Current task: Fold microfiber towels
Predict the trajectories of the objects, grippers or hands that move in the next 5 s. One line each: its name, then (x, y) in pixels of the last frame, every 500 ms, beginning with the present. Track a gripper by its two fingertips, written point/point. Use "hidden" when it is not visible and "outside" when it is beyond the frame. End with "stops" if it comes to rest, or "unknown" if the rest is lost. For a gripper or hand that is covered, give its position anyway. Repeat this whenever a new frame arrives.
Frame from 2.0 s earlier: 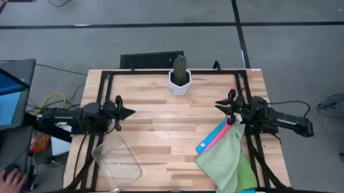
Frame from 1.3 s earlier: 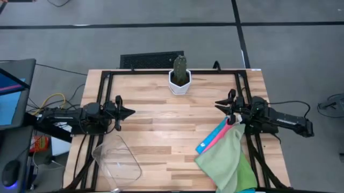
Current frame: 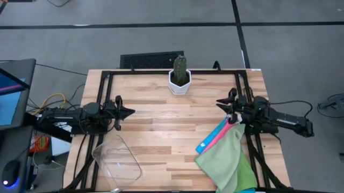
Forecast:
robot's left gripper: (136, 111)/(136, 111) (134, 104)/(134, 104) (125, 94)/(125, 95) (140, 94)/(139, 100) (166, 113)/(165, 119) (183, 130)/(182, 136) (193, 139)/(193, 146) (193, 131)/(194, 136) (202, 126)/(201, 125) (204, 121)/(203, 120) (204, 123)/(202, 123)
robot's right gripper: (216, 104)/(216, 100) (220, 101)/(219, 97) (223, 93)/(223, 90) (221, 88)/(222, 84) (230, 110)/(232, 107) (231, 119)/(233, 116) (234, 122)/(236, 119) (236, 128)/(238, 121) (242, 126)/(246, 119) (239, 126)/(241, 119) (234, 131)/(235, 124)

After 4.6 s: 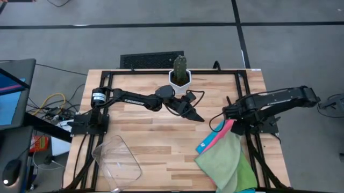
pale green microfiber towel: (223, 159) (221, 158) (218, 157) (216, 156) (203, 147) (201, 140) stops
robot's left gripper: (204, 122)/(203, 121) (204, 124)/(202, 124) (203, 126)/(201, 126) (196, 135)/(194, 134) (187, 130)/(184, 129) (188, 135)/(189, 135) (185, 135)/(189, 138) (184, 138)/(188, 142) (184, 147)/(187, 151) (183, 148)/(180, 153) (178, 150)/(177, 156)
robot's right gripper: (238, 126)/(241, 119) (234, 132)/(235, 125) (232, 130)/(232, 130) (206, 122)/(207, 122) (191, 111)/(191, 110) (196, 107)/(197, 106) (198, 112)/(199, 108) (199, 118)/(201, 112) (201, 116)/(204, 110) (187, 110)/(189, 104) (196, 103)/(198, 97)

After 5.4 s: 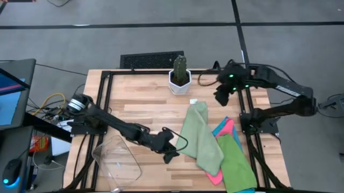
pale green microfiber towel: (199, 138) (199, 138) (199, 138) (199, 138) (199, 138) (189, 141) (183, 144) stops
robot's left gripper: (177, 149)/(180, 155) (172, 142)/(178, 147) (175, 145)/(181, 150) (175, 147)/(178, 149) (176, 149)/(176, 150) (155, 143)/(155, 144) (147, 143)/(147, 143) (147, 142)/(147, 142) stops
robot's right gripper: (214, 94)/(217, 89) (219, 93)/(222, 89) (219, 93)/(222, 89) (219, 94)/(222, 89) (219, 94)/(222, 89) (206, 97)/(207, 92) (191, 101)/(190, 96) (186, 104)/(185, 99) (189, 105)/(188, 99) (190, 108)/(190, 103) (187, 111)/(187, 106)

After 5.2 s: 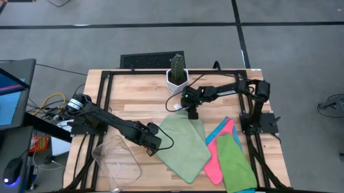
pale green microfiber towel: (183, 144) (181, 142) (176, 136) (171, 129) (169, 126) (168, 127) (168, 131) stops
robot's left gripper: (148, 140)/(148, 140) (148, 140)/(148, 140) (135, 126)/(135, 126) (133, 111)/(133, 111) (133, 104)/(133, 104) (135, 116)/(135, 116) (137, 124)/(137, 124) (140, 129)/(140, 129) (140, 131)/(140, 131) (142, 132)/(143, 135) (145, 137)/(146, 141)
robot's right gripper: (187, 111)/(187, 107) (190, 105)/(190, 105) (198, 98)/(198, 97) (199, 97)/(199, 97) (198, 94)/(198, 93) (197, 111)/(197, 110) (199, 121)/(199, 120) (199, 124)/(199, 123) (201, 129)/(201, 127) (201, 134)/(201, 129) (200, 136)/(200, 129)

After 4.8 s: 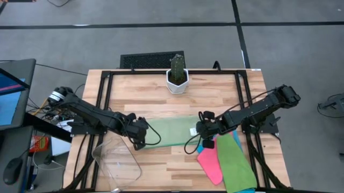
pale green microfiber towel: (169, 131) (169, 131) (169, 131) (170, 131) (170, 131) (170, 131) (170, 131) (170, 130) (166, 131) (162, 132) (159, 131)
robot's left gripper: (142, 132)/(143, 136) (146, 138)/(147, 142) (154, 124)/(155, 127) (150, 123)/(152, 126) (148, 123)/(150, 126) (150, 123)/(152, 125) (150, 121)/(152, 124) (154, 121)/(156, 124) stops
robot's right gripper: (200, 135)/(201, 129) (199, 125)/(201, 119) (190, 118)/(191, 113) (195, 118)/(196, 114) (196, 116)/(197, 113) (196, 117)/(197, 113) (197, 115)/(198, 115) (193, 115)/(194, 115) (179, 117)/(179, 117) (168, 118)/(168, 118) (164, 115)/(164, 115)

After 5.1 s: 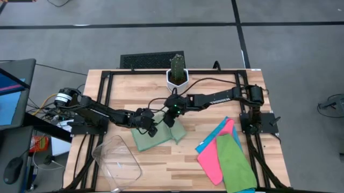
robot's left gripper: (155, 121)/(157, 124) (155, 122)/(157, 125) (155, 123)/(157, 126) (155, 128)/(157, 130) (155, 118)/(157, 120) (155, 121)/(158, 124) (154, 122)/(156, 125) (153, 113)/(156, 115) (151, 114)/(154, 117) (154, 112)/(156, 114) (159, 117)/(161, 120)
robot's right gripper: (163, 116)/(164, 115) (160, 116)/(161, 115) (157, 115)/(157, 114) (155, 118)/(157, 115) (162, 112)/(164, 108) (172, 128)/(173, 124) (169, 127)/(171, 123) (165, 112)/(166, 109) (164, 111)/(166, 109) (168, 118)/(169, 114) (169, 126)/(171, 123)

